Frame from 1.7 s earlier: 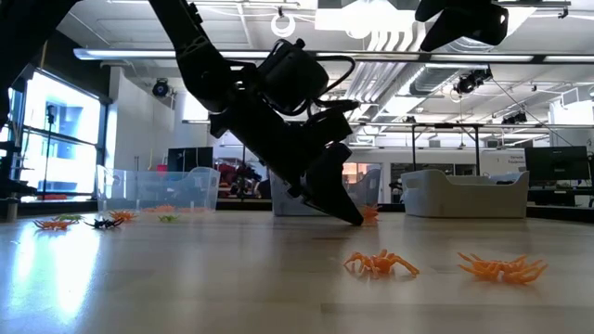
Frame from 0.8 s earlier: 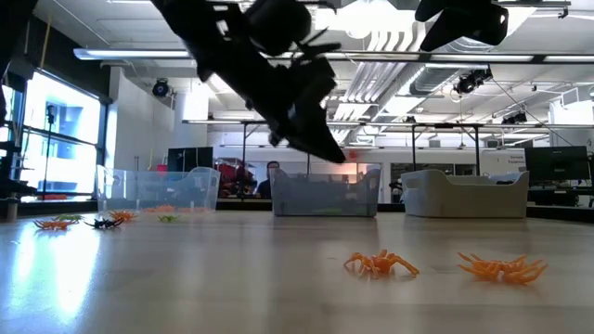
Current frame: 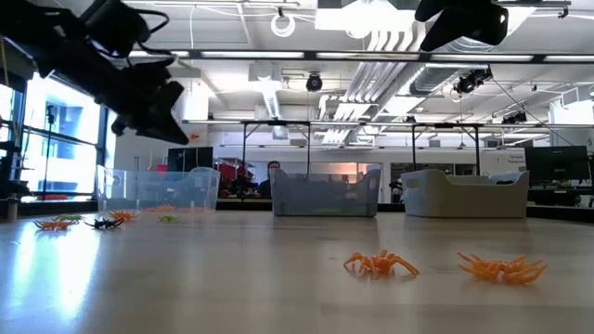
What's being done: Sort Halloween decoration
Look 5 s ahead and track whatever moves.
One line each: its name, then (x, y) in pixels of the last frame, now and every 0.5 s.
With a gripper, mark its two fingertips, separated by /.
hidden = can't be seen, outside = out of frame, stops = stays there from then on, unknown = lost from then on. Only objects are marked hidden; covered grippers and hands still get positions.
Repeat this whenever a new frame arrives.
orange toy spider: (190, 139) (171, 163) (161, 189) (165, 207) stops
orange toy spider: (381, 263) (381, 263) (381, 263) (381, 263) (381, 263) (381, 263) (381, 263) (383, 263) (391, 263) (398, 263) (388, 253)
robot's left gripper: (187, 141)/(187, 141) (160, 171)/(160, 171) (158, 180)/(158, 180) (165, 170)/(170, 169) (206, 97)/(207, 92) (252, 70)/(249, 63) (330, 130)/(325, 118) (394, 190)/(397, 180) (400, 272)/(404, 277) (374, 295)/(377, 309) (366, 290)/(370, 301)

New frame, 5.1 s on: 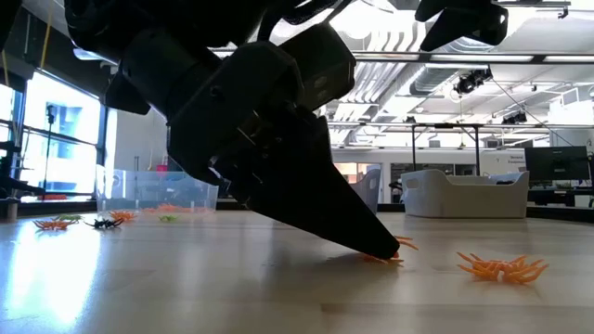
orange toy spider: (386, 250) (365, 228) (327, 206) (263, 184) (198, 162) (172, 176) (172, 205) stops
robot's left gripper: (366, 290)/(369, 298) (377, 261)/(377, 262) (334, 148)/(334, 148) (220, 101)/(220, 100) (179, 132)/(179, 132) (175, 159)/(176, 159) (176, 158)/(179, 157) (204, 108)/(203, 101) (239, 65)/(235, 54) (323, 100)/(319, 90) (381, 105)/(373, 92)

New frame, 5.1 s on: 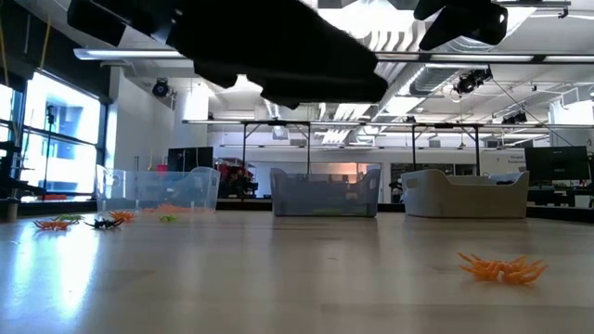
orange toy spider: (502, 269) (502, 269) (502, 269) (505, 270) (514, 273) (512, 273) (512, 271) (517, 265) stops
robot's left gripper: (391, 95)/(383, 77) (476, 143)/(488, 137) (487, 241)/(507, 257) (488, 254)/(512, 256) (465, 271)/(488, 276) (454, 292)/(479, 300) (438, 319)/(445, 332) (434, 323)/(434, 323) (439, 314)/(439, 314) (461, 257)/(461, 257) (528, 239)/(549, 252)

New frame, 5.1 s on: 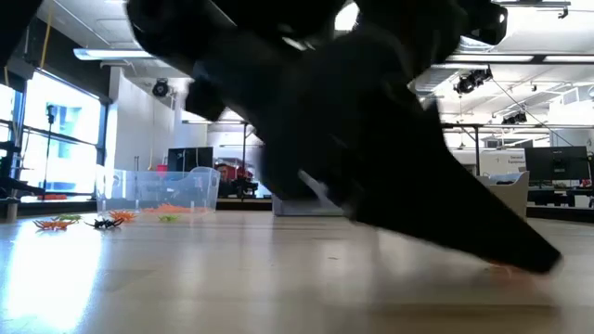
orange toy spider: (520, 265) (565, 266) (588, 264) (590, 263) (526, 231) (362, 161) (229, 124) (188, 140) (177, 170) (175, 177) (173, 186)
robot's left gripper: (542, 261)/(570, 279) (537, 313)/outside (541, 321)/(543, 322) (554, 305)/(554, 305) (529, 248)/(529, 248) (345, 154)/(345, 154) (208, 109)/(208, 109) (174, 134)/(174, 134) (172, 165)/(173, 165) (176, 167)/(181, 168) (180, 171)/(186, 171)

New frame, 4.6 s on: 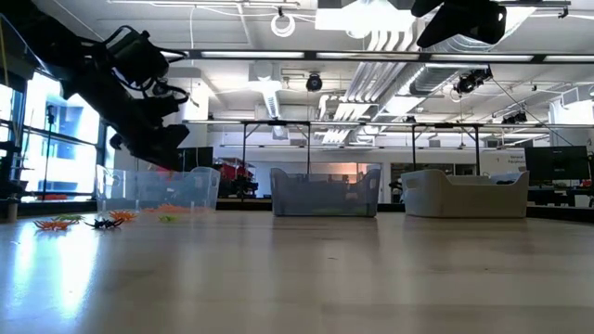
orange toy spider: (175, 177) (173, 188) (170, 198) (168, 207) stops
orange toy spider: (54, 225) (54, 225) (54, 225) (54, 225) (54, 225) (54, 225) (54, 225) (54, 225) (56, 222) (68, 219) (75, 217)
robot's left gripper: (177, 168)/(183, 169) (179, 172)/(185, 172) (174, 177)/(180, 178) (171, 183)/(181, 184) (176, 158)/(185, 156) (149, 110)/(151, 99) (140, 115)/(141, 105) (74, 175)/(76, 176) (61, 205)/(61, 213) (66, 223)/(67, 236) (69, 229)/(71, 235)

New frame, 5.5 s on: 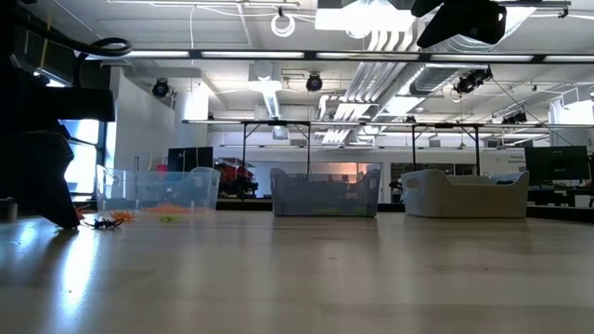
orange toy spider: (75, 216) (69, 152) (100, 85) (139, 108) (165, 138) (172, 165) (166, 186) (164, 200) (164, 207) stops
robot's left gripper: (69, 230)/(69, 230) (74, 128)/(74, 128) (104, 79)/(104, 79) (142, 110)/(142, 110) (168, 145)/(168, 145) (171, 163)/(171, 163) (166, 187)/(166, 187) (162, 188)/(167, 190) (161, 186)/(168, 187) (151, 131)/(156, 124) (125, 144)/(129, 138)

